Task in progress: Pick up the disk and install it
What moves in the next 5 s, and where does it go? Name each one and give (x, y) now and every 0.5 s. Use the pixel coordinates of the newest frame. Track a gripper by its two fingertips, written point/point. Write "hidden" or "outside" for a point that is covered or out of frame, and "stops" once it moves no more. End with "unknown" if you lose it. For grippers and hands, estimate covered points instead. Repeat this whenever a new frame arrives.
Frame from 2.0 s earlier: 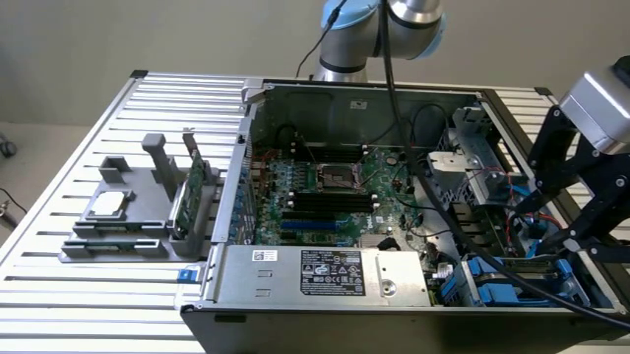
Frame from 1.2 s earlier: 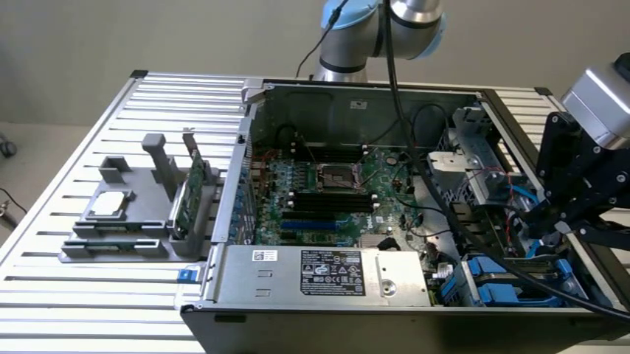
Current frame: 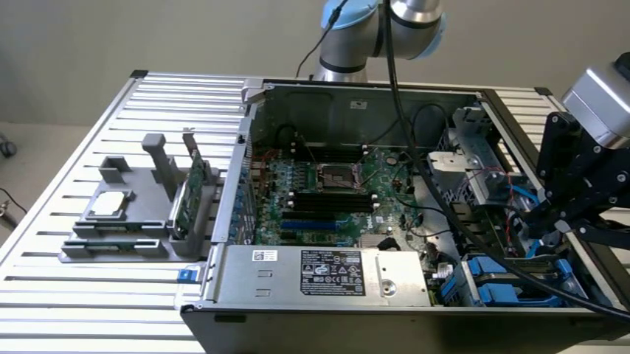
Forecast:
gripper: (537, 227)/(542, 235) (537, 227)/(542, 235) (537, 226)/(543, 235) (541, 224)/(546, 233) (547, 223)/(553, 232) (558, 223)/(564, 231) (560, 227)/(566, 235) (556, 231)/(561, 239) (562, 232)/(568, 240) stops

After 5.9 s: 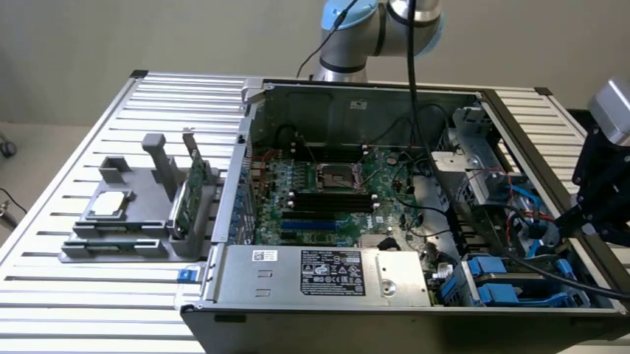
gripper: (570, 231)/(574, 239) (573, 231)/(576, 239) (575, 231)/(577, 239) (578, 232)/(579, 240) (580, 229)/(581, 237) (580, 229)/(581, 237) (580, 229)/(581, 236) (582, 229)/(582, 237) (584, 230)/(584, 237) (587, 231)/(586, 238) (589, 232)/(587, 238)

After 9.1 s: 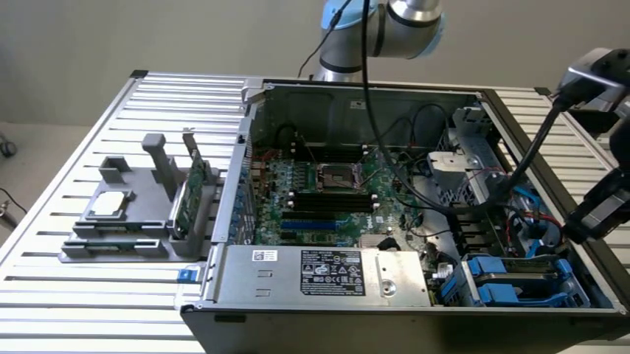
gripper: (583, 236)/(577, 241) (581, 237)/(575, 242) (575, 233)/(568, 238) (571, 231)/(565, 235) (572, 231)/(565, 235) (573, 232)/(565, 236) (574, 233)/(566, 236) (574, 230)/(566, 233) (574, 229)/(566, 232) (566, 229)/(558, 232) (566, 232)/(557, 234)

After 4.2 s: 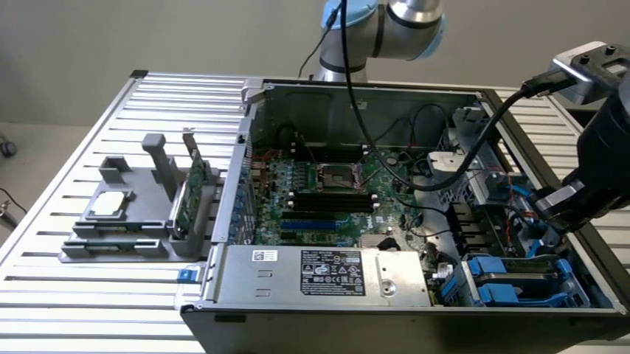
gripper: (571, 229)/(563, 232) (565, 230)/(557, 233) (567, 233)/(558, 235) (566, 232)/(557, 234) (565, 229)/(556, 231) (568, 230)/(558, 232) (570, 234)/(561, 236) (574, 239)/(564, 240) (579, 241)/(569, 242) (583, 242)/(573, 243) (577, 243)/(567, 244)

